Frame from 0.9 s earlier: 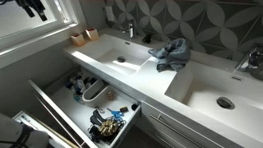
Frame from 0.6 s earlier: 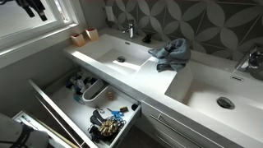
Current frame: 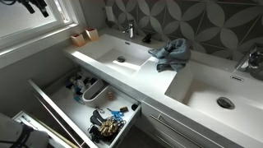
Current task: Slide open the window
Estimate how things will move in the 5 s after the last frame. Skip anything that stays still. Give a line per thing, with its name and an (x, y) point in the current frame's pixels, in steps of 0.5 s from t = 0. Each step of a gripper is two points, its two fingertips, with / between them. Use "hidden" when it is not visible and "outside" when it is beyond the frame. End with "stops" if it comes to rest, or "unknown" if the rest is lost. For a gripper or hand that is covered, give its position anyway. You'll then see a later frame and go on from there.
black robot gripper: (33, 13)/(47, 16) (40, 1)/(54, 5) outside outside outside outside outside outside outside outside outside

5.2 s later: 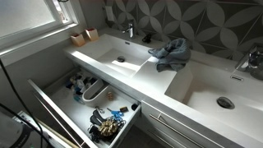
frosted sliding window pane: (27, 17) (25, 18) (23, 18) (19, 19) (17, 20) (14, 21) stops

